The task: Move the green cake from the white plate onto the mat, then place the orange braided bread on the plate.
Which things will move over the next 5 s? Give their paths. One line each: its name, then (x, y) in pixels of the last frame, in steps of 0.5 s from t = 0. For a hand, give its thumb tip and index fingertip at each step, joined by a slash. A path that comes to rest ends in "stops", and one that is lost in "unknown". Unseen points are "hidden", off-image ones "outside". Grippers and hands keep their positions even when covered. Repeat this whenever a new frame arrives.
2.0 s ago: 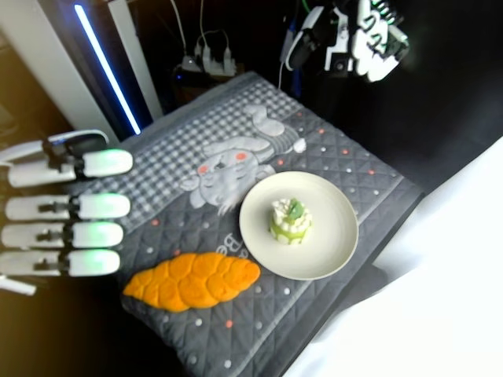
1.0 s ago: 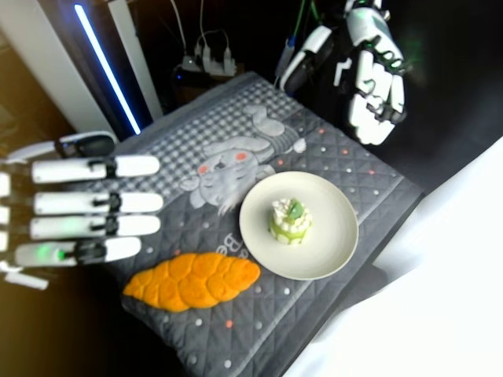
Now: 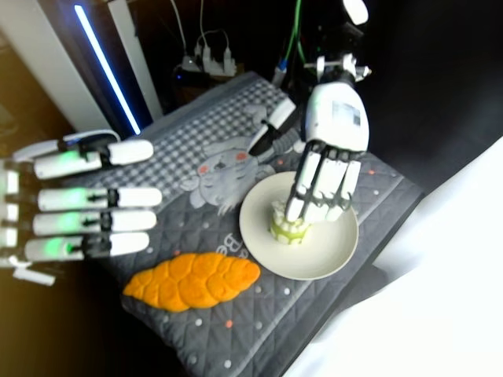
green cake: (291, 221) (291, 221) (291, 221) (289, 216) (288, 211) (293, 180) (259, 130) (251, 121) (251, 126) (255, 124) (263, 119)
left robot hand: (117, 140)/(151, 148) (112, 125)/(146, 126) (112, 119)/(152, 117) (110, 118)/(149, 115) (108, 116)/(146, 113) (110, 115)/(148, 113) (113, 120)/(150, 120) (114, 114)/(149, 115) (115, 112)/(152, 117) (116, 113)/(151, 119) (116, 117)/(152, 126)
right robot hand: (251, 153)/(291, 218) (252, 175)/(289, 241) (278, 189)/(304, 242) (276, 192)/(301, 234) (274, 196)/(298, 227) (278, 164)/(303, 196) (249, 103)/(266, 136) (240, 98)/(256, 130) (242, 105)/(256, 138) (246, 102)/(259, 139) (249, 96)/(263, 136)

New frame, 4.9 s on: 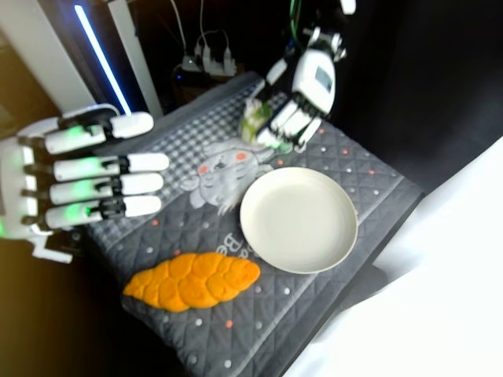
green cake: (258, 123) (285, 107) (301, 98) stops
orange braided bread: (192, 281) (192, 281) (192, 281) (192, 281) (192, 281) (192, 281) (192, 281) (192, 281) (189, 275) (197, 251) (204, 227)
left robot hand: (116, 113)/(151, 121) (114, 135)/(159, 145) (116, 153)/(168, 164) (121, 165)/(180, 175) (127, 178)/(192, 186) (143, 196)/(215, 218) (164, 218)/(244, 263) (172, 221)/(248, 280) (176, 253)/(242, 289) (192, 228)/(250, 259) (208, 204)/(258, 228)
right robot hand: (249, 100)/(262, 140) (246, 80)/(267, 120) (248, 65)/(275, 100) (257, 59)/(287, 81) (266, 53)/(299, 62) (273, 37)/(319, 39) (277, 15)/(343, 13) (280, 10)/(350, 4) (277, 6)/(349, 4) (277, 8)/(348, 6) (277, 9)/(346, 9)

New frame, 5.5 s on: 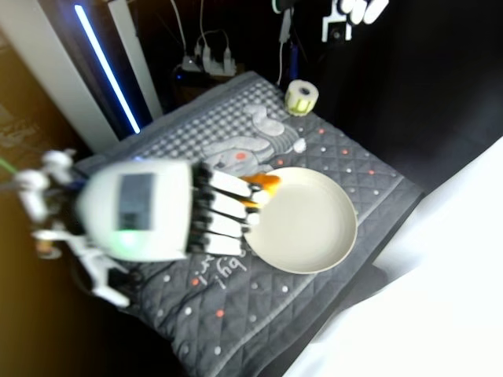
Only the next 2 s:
orange braided bread: (211, 203) (254, 206) (292, 202) (299, 203) (307, 203)
left robot hand: (224, 179)/(266, 198) (270, 184)/(310, 207) (305, 181)/(342, 201) (304, 164)/(347, 169) (303, 148)/(351, 137)
right robot hand: (277, 10)/(345, 11) (258, 10)/(321, 20) (254, 13)/(314, 15) (252, 10)/(315, 18) (251, 6)/(316, 22)

